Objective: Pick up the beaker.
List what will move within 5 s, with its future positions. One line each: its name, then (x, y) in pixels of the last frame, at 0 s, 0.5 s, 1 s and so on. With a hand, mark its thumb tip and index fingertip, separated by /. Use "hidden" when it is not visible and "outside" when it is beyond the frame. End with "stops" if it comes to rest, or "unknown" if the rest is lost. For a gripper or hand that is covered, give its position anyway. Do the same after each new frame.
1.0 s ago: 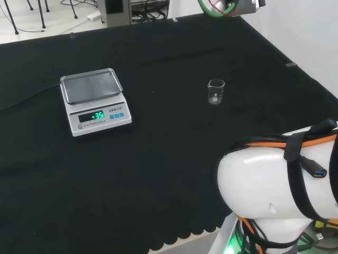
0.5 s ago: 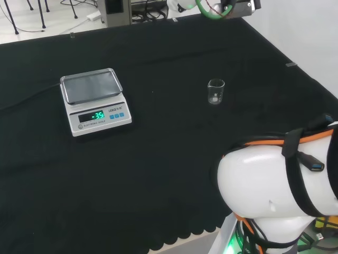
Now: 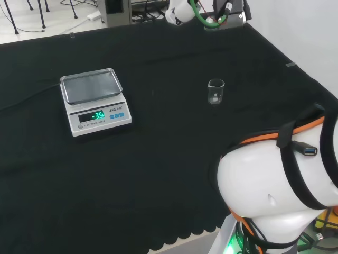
white robot hand: (169, 17)/(174, 0) (176, 29)/(181, 2) (184, 38)/(188, 13) (192, 48)/(196, 25) (201, 57)/(204, 37) (207, 58)/(212, 39) (214, 59)/(220, 40) (212, 69)/(217, 53) (207, 77)/(211, 61) (206, 88)/(210, 71) (207, 94)/(211, 76)

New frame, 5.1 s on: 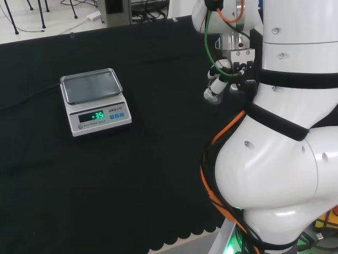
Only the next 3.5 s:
small clear glass beaker: (215, 92) (215, 92) (215, 92) (216, 92) (216, 92) (214, 89) (213, 85) (212, 81)
white robot hand: (208, 95)/(211, 77) (208, 100)/(209, 83) (209, 97)/(209, 80) (210, 96)/(208, 84) (210, 95)/(209, 85) (209, 92)/(208, 82) (207, 87)/(206, 78) (205, 84)/(204, 74)

